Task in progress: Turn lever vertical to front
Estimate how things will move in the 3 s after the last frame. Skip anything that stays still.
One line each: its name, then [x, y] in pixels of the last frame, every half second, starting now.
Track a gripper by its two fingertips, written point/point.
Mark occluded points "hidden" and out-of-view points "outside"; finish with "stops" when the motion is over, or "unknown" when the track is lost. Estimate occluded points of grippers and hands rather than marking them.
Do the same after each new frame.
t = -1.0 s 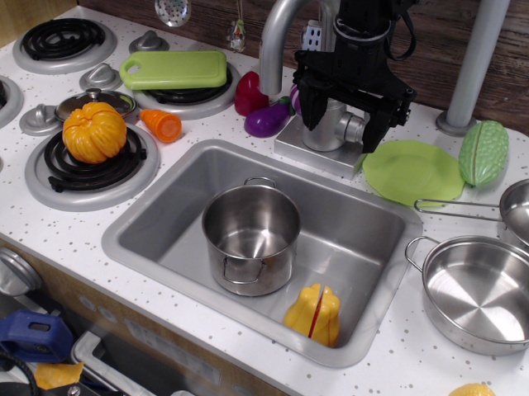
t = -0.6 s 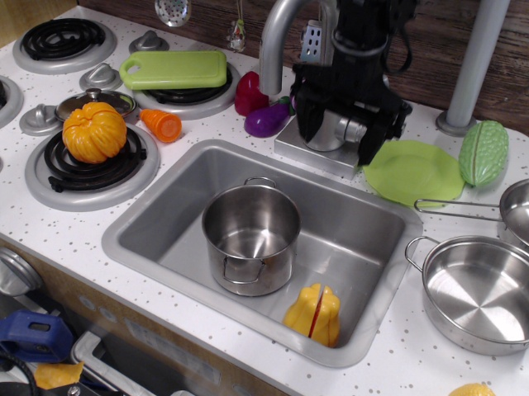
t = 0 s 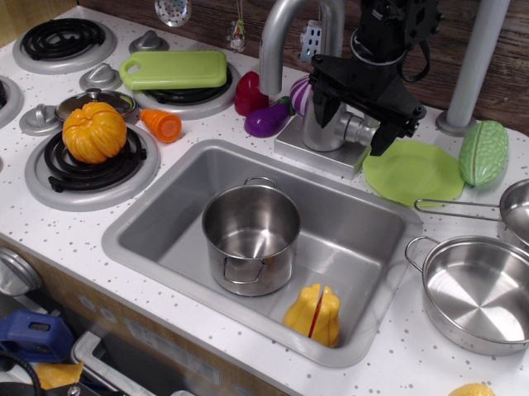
silver faucet lever: [372, 111] [371, 112] [369, 114] [367, 115] [365, 117] [362, 123] [360, 129]
black robot gripper: [322, 127]/[375, 155] [332, 108]/[382, 135] [336, 114]/[380, 136] [340, 121]/[378, 137] [344, 128]/[375, 138] [343, 136]/[375, 145] [342, 144]/[374, 152]

